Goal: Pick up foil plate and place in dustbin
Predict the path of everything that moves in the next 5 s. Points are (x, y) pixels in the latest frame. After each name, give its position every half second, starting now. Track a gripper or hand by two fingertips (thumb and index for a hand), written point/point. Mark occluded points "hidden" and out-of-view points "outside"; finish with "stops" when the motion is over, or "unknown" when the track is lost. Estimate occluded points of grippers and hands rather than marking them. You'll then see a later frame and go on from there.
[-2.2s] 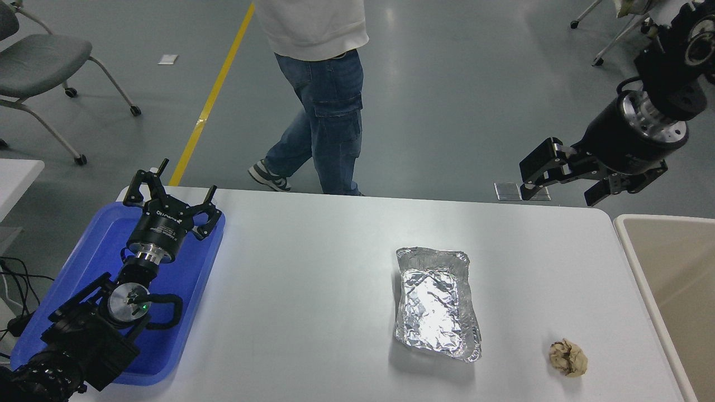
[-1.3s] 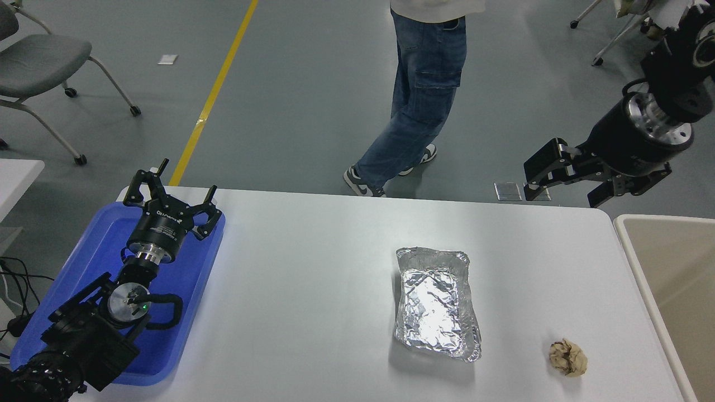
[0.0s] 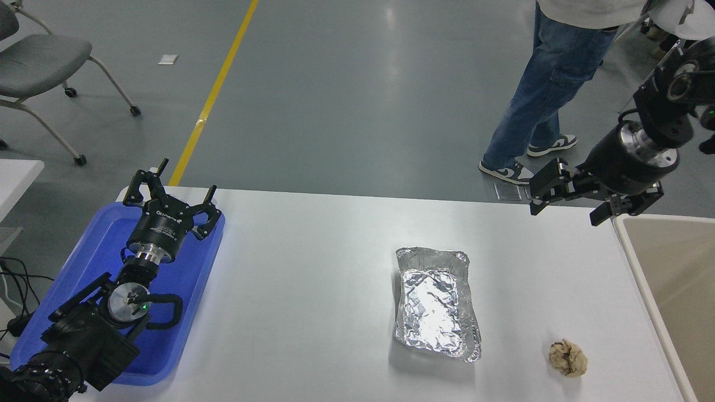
foil tray: (437, 304) (437, 304) (437, 304) (437, 304) (437, 305) (441, 303) (457, 272) (504, 212) (538, 163) (573, 141) (641, 161)
passer-by's hand: outside outside outside outside outside outside (563, 28)/(564, 41) (615, 15)/(608, 23) (646, 11)/(636, 17) (655, 17)/(643, 22) outside
robot's right gripper: (537, 209)/(593, 220) (501, 253)/(550, 263) (465, 274)/(506, 285) (456, 300)/(488, 308) (467, 311)/(473, 312) (464, 313)/(464, 313) (485, 280)/(485, 280) (537, 218)/(537, 218) (577, 165)/(577, 165) (611, 150)/(611, 150) (710, 171)/(710, 171)

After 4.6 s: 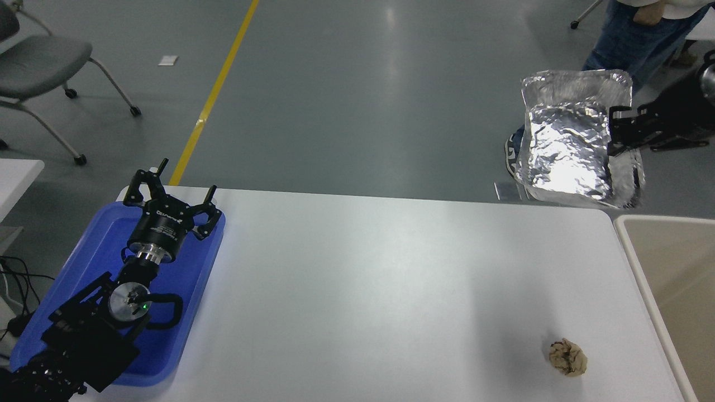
foil tray: (580, 138) (655, 166) (714, 200) (714, 251) (714, 295) (714, 304) hidden hidden hidden hidden hidden
passer-by's hand: (656, 19)/(643, 23) outside outside outside outside outside outside outside (652, 19)/(642, 28) (637, 38)/(629, 47) (644, 54)/(636, 64)
robot's right gripper: (627, 149)/(627, 149) outside outside outside outside outside outside (668, 166)/(706, 200) (585, 143)/(632, 162) (556, 177)/(607, 188) (553, 198)/(609, 205)

